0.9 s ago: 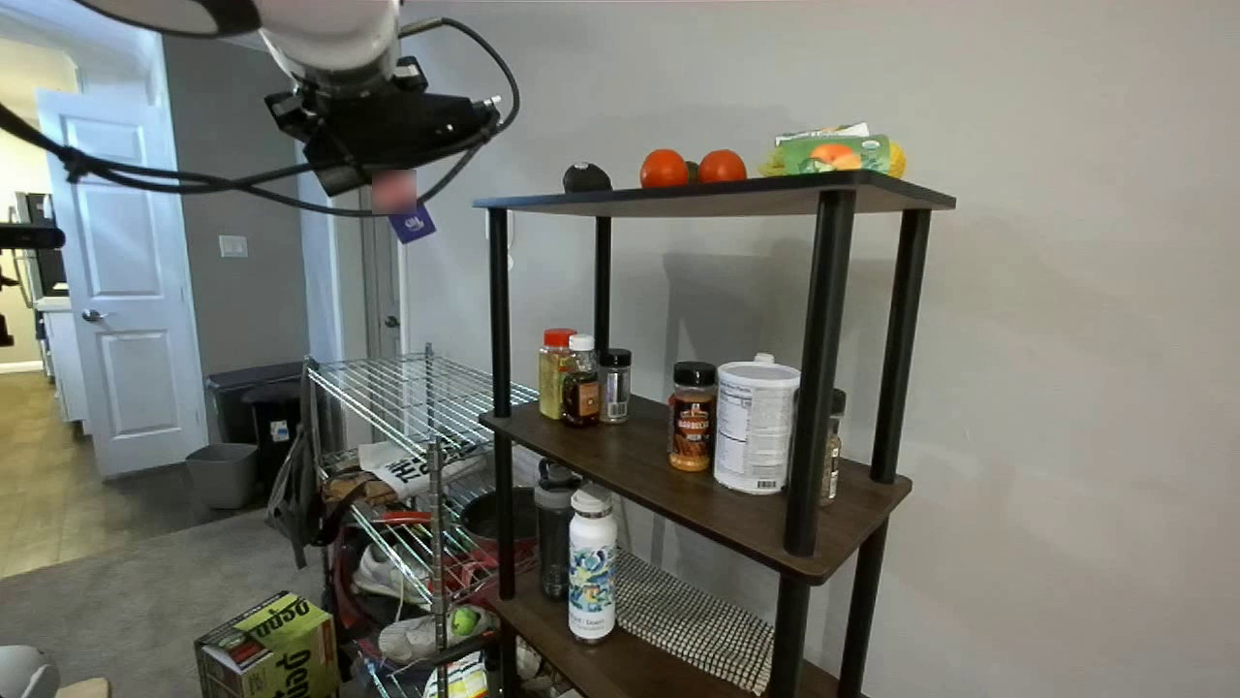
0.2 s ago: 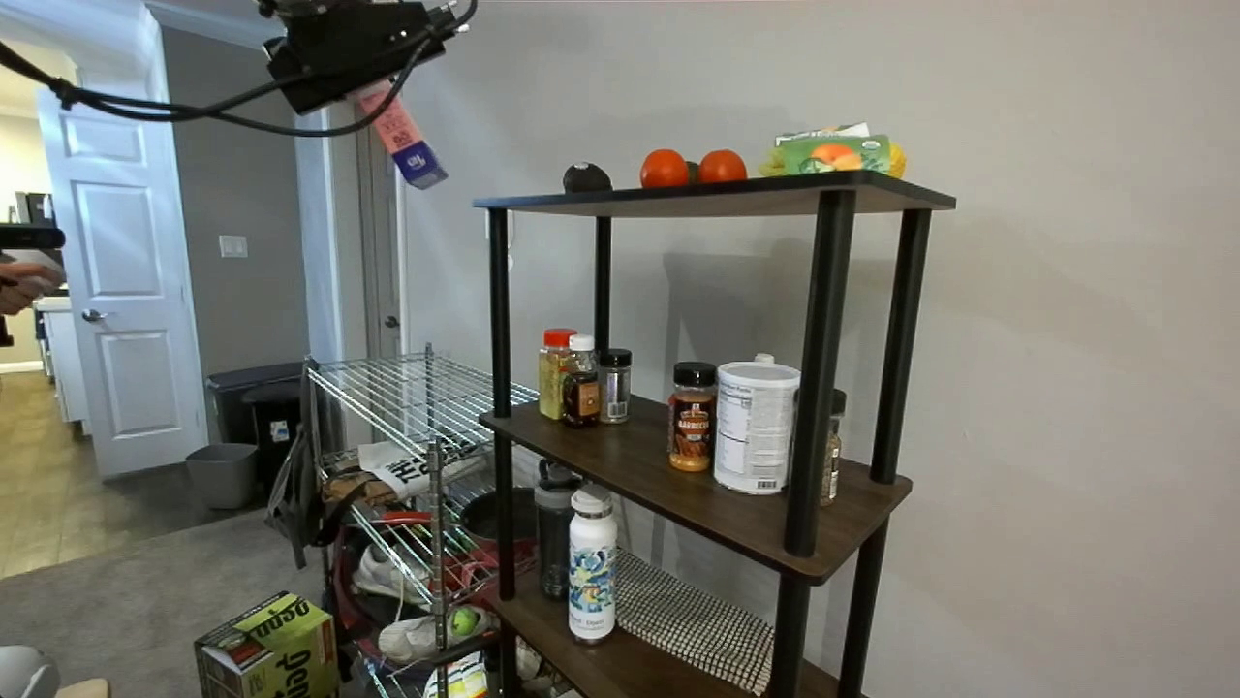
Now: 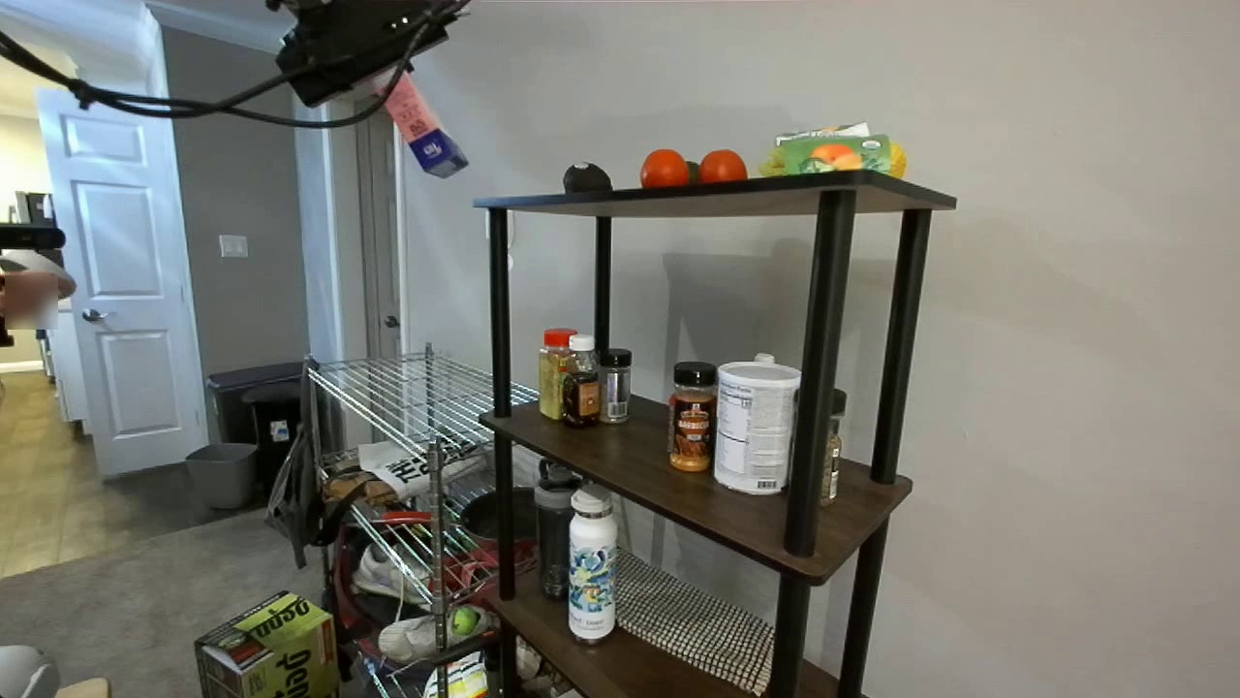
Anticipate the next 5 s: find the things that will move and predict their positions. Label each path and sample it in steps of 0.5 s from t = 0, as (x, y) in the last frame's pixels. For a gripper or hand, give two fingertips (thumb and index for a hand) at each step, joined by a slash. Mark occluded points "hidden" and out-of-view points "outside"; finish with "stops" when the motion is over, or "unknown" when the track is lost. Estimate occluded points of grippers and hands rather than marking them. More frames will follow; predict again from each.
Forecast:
pink and blue carton: (413, 120) (455, 137) (482, 124) (460, 125) (437, 126) (461, 129) (487, 133) (518, 131) (551, 140) (568, 145) (574, 143)
human hand: (52, 273)/(64, 291) (81, 301)/(94, 317) (72, 256)/(85, 273) (93, 270)/(107, 286) (114, 283)/(129, 299) (137, 301)/(151, 315) (153, 313)/(168, 327) (165, 335)/(180, 348) (170, 357)/(186, 370) stops
gripper: (407, 69)/(378, 83) (457, 96)/(432, 110) (476, 80)/(452, 95) (453, 66)/(427, 76) (441, 85)/(413, 88) (471, 89)/(444, 91) (501, 95)/(474, 95) (530, 93)/(504, 94) (567, 105)/(541, 106) (589, 113)/(563, 113) (594, 113)/(569, 114)

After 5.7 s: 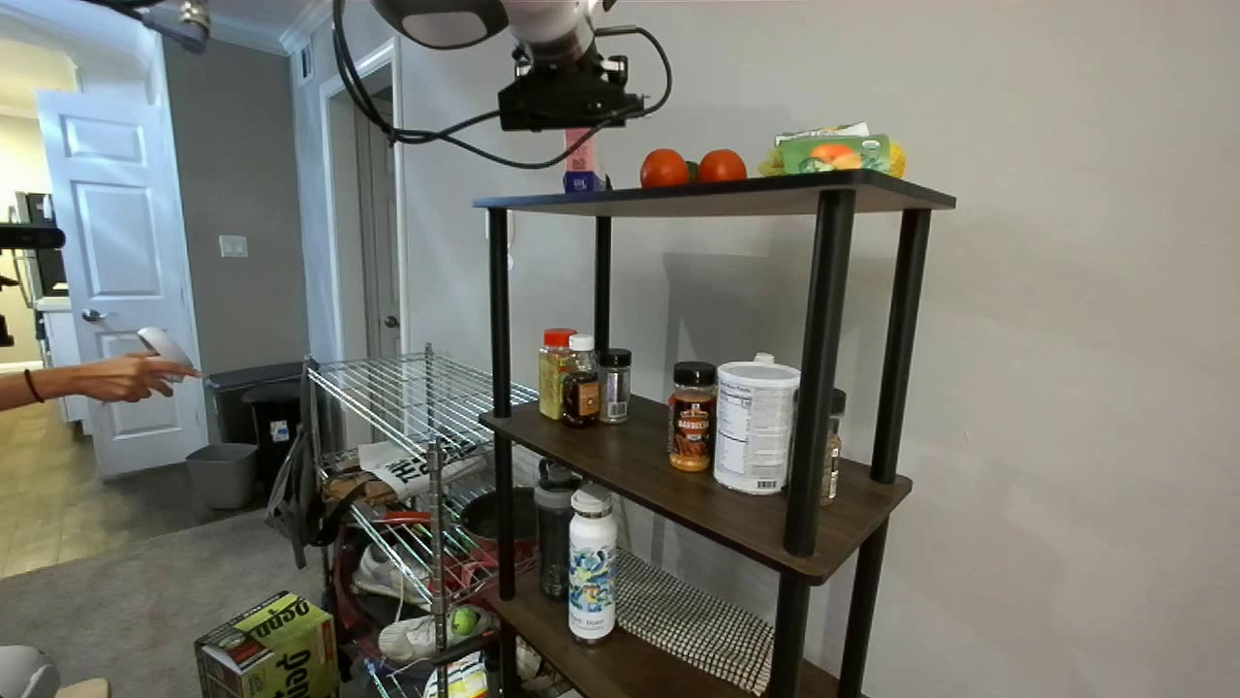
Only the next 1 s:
human hand: (176, 361)/(200, 374) (161, 352)/(193, 365) (105, 332)/(147, 345)

